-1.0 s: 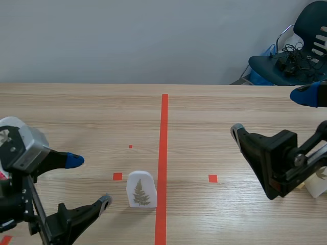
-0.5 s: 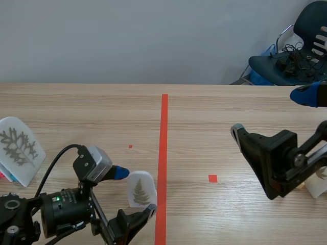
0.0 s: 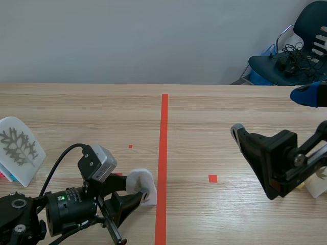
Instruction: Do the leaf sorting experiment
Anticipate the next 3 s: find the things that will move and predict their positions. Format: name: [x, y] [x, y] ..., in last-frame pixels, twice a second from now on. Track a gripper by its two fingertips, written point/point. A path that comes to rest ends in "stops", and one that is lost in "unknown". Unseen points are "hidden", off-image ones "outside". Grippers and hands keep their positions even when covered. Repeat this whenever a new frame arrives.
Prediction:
small white fern leaf card: [142, 188] [130, 157] [59, 161] [52, 160] [46, 158] [41, 158] [41, 158]
robot's left gripper: [141, 185]/[146, 191] [133, 158]/[133, 159] [62, 159]/[63, 159] [44, 152]/[44, 152] [24, 141]/[38, 141] outside/[32, 78] [35, 114]/[65, 143]

